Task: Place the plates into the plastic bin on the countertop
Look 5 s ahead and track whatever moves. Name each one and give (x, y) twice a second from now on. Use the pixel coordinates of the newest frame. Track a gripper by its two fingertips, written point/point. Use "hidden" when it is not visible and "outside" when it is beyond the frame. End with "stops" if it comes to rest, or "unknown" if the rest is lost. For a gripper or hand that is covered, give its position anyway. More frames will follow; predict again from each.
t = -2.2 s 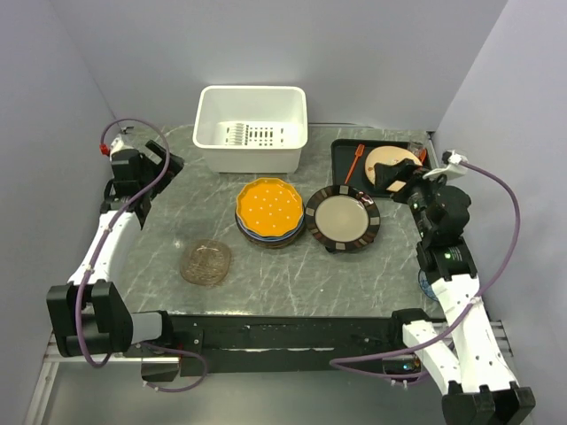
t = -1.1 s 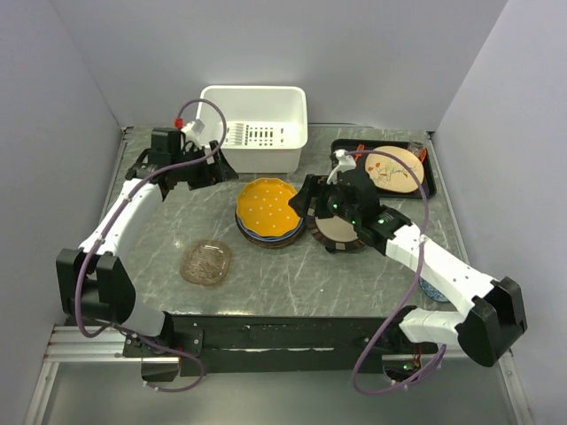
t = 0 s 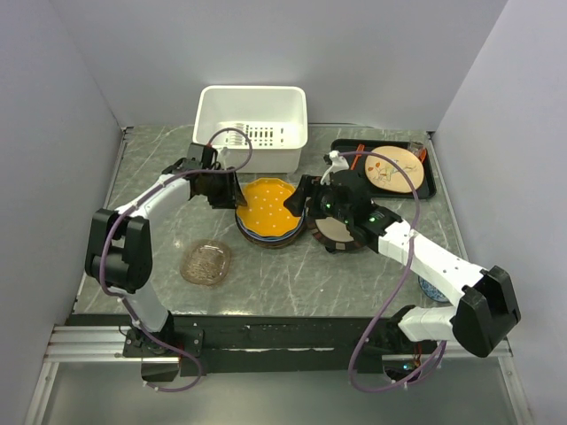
orange dotted plate: (269, 207) (269, 208) (262, 209) (258, 207) (254, 205) (252, 201) (250, 192) (248, 171) (244, 147) (238, 125) (231, 104)
robot's left gripper: (236, 207)/(246, 204) (241, 206)/(241, 206) (234, 204)/(234, 204) (228, 204)/(228, 204) (221, 199)/(221, 199) (222, 200)/(222, 200) (220, 187)/(220, 187) (217, 167)/(217, 167) (215, 143)/(215, 143) (204, 127)/(204, 127) (201, 111)/(201, 111)
robot's right gripper: (285, 202)/(306, 203) (284, 204)/(304, 205) (281, 213)/(298, 214) (278, 217)/(289, 219) (278, 213)/(291, 216) (276, 214)/(292, 218) (277, 207)/(295, 211) (280, 208)/(300, 212) (286, 209)/(308, 212) (289, 212)/(311, 215) (291, 212)/(313, 215)

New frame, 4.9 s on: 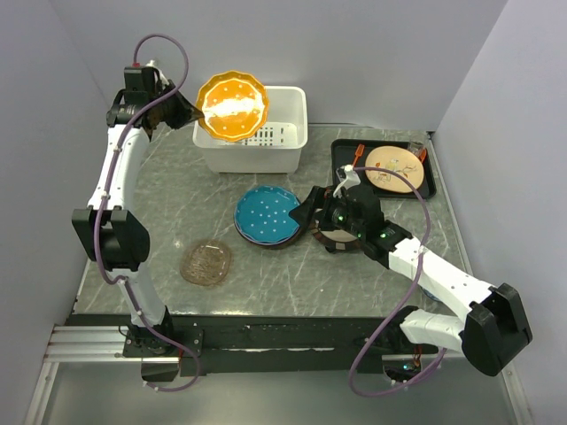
orange dotted plate: (232, 106) (230, 99) (234, 104) (237, 112) (247, 117) (262, 124) (257, 131) (256, 134) (255, 138) stops
robot's left gripper: (202, 114)/(202, 114) (199, 109)/(199, 109) (208, 114)/(208, 114) (211, 120)/(211, 120) (221, 118)/(221, 118) (236, 125)/(236, 125) (232, 134)/(233, 134) (230, 134)/(234, 133) (226, 132)/(240, 128) (220, 119)/(245, 112) (207, 115)/(234, 107)
robot's right gripper: (291, 212)/(313, 215) (292, 217)/(315, 219) (293, 217)/(315, 219) (293, 219)/(316, 221) (294, 222)/(317, 224) stops

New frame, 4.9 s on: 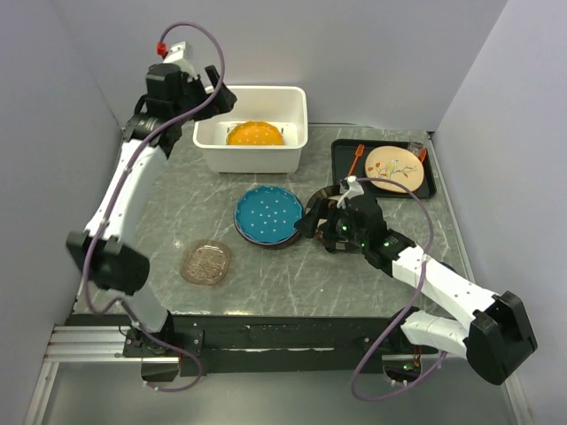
robot's left gripper: (208, 105)/(235, 97) (223, 191)/(247, 184) (226, 199)/(248, 192) (226, 205)/(248, 197) (225, 206)/(247, 199) (224, 208)/(246, 201) stops
robot's right gripper: (296, 224)/(319, 226) (295, 228)/(317, 232) (289, 220)/(307, 223) (297, 216)/(308, 218) (296, 214)/(304, 216) (297, 216)/(302, 217) (294, 216)/(299, 217) (287, 215)/(296, 217) (294, 210)/(303, 213) (297, 218)/(303, 219) (300, 218)/(302, 219)

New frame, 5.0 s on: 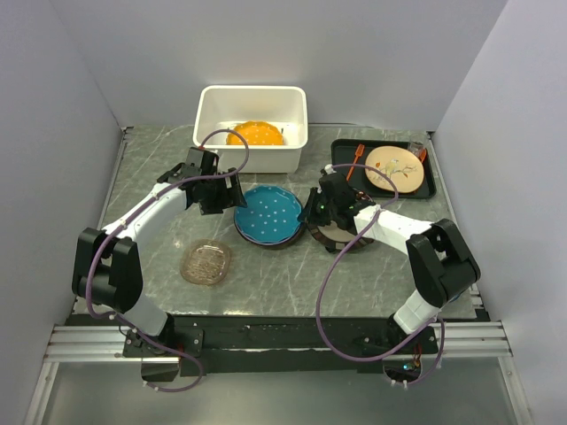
blue dotted plate: (269, 213) (272, 214) (276, 215) (284, 217) stops
purple plate: (269, 216) (270, 216) (273, 217) (278, 218) stops
robot's left gripper: (223, 211)/(246, 205) (224, 211)/(247, 205) (235, 207)/(256, 202) (247, 210)/(266, 206) (248, 216)/(267, 212) (251, 219)/(270, 215) (253, 218)/(271, 214) (251, 219)/(268, 215) (249, 219)/(263, 212) stops
robot's right gripper: (300, 218)/(302, 219) (303, 216)/(304, 216) (308, 213)/(309, 213) (317, 212)/(318, 213) (318, 212)/(319, 213) (317, 212)/(318, 213) (316, 211)/(317, 212) (315, 212)/(315, 212) (314, 217)/(314, 217) stops

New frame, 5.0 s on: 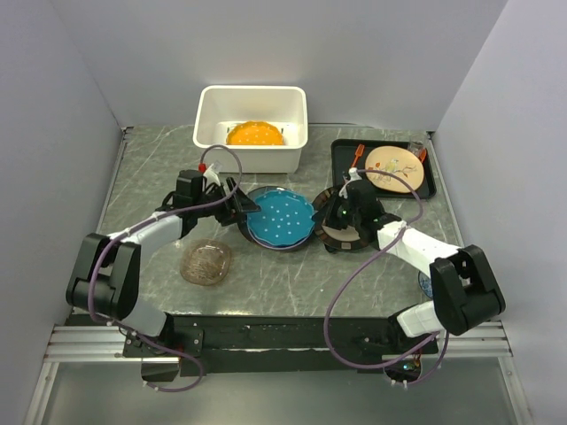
blue dotted plate: (281, 218) (270, 214) (264, 213) (261, 214) (259, 214) (257, 213) (255, 212) (254, 207) (253, 199) (252, 189) (251, 180)
robot's left gripper: (249, 217)/(261, 208) (238, 207)/(251, 199) (232, 212)/(247, 204) (237, 225)/(247, 219) (230, 219)/(234, 217) (230, 217)/(230, 217) (228, 215)/(228, 215) (228, 212)/(228, 211) (226, 205)/(227, 205) (223, 198)/(223, 198) (221, 186)/(221, 185)
robot's right gripper: (313, 218)/(313, 218) (301, 221)/(302, 221) (295, 218)/(295, 219) (290, 220)/(291, 220) (290, 221)/(291, 221) (281, 220)/(292, 222) (274, 215)/(292, 220) (272, 207)/(290, 211) (276, 206)/(294, 209) (278, 211)/(297, 214) (279, 212)/(298, 216)

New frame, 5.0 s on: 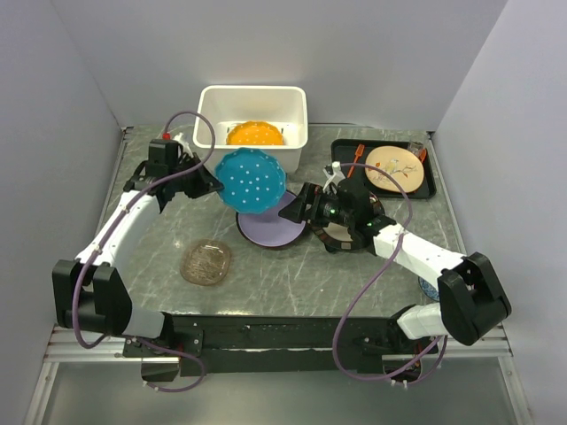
blue dotted plate: (251, 180) (251, 160) (246, 138) (240, 120) (237, 113) (236, 111) (243, 108) (250, 110) (252, 118) (255, 125) (254, 132)
robot's left gripper: (221, 185)/(221, 185) (221, 167)/(222, 166) (217, 141)/(217, 140) (212, 126)/(213, 126) (211, 119)/(211, 118) (211, 122)/(211, 121) (219, 115)/(219, 115) (231, 119)/(231, 119) (233, 123)/(233, 123) (234, 134)/(234, 134) (230, 138)/(234, 135)
robot's right gripper: (279, 213)/(298, 216) (279, 213)/(298, 216) (281, 219)/(300, 223) (282, 220)/(300, 224) (282, 220)/(301, 224) (283, 222)/(302, 227) (283, 222)/(301, 227) (282, 228)/(301, 233) stops

